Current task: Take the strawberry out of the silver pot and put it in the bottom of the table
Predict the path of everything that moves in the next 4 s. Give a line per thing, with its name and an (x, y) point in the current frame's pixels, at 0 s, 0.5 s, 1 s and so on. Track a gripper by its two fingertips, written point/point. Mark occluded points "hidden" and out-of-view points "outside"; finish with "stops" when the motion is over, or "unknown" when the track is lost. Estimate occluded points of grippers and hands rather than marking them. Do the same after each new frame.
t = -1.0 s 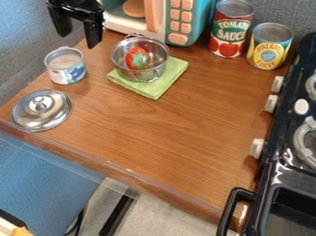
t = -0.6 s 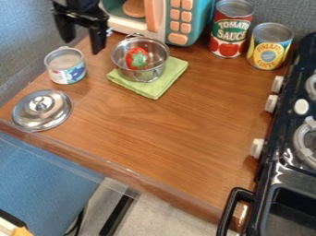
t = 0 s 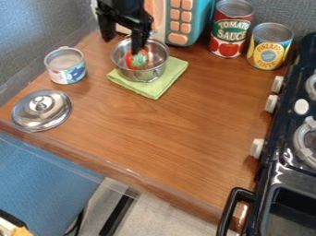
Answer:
red toy strawberry: (137, 59) (137, 59) (141, 58) (131, 45) (110, 49) (90, 90) (83, 121) (89, 115) (97, 112)
black robot gripper: (108, 40)/(136, 54) (119, 58)/(147, 69) (127, 63)/(153, 70) (119, 50)/(143, 59) (99, 55)/(124, 67) (79, 94)/(103, 108) (72, 122)/(94, 140) (75, 113)/(99, 130) (72, 101)/(101, 118)

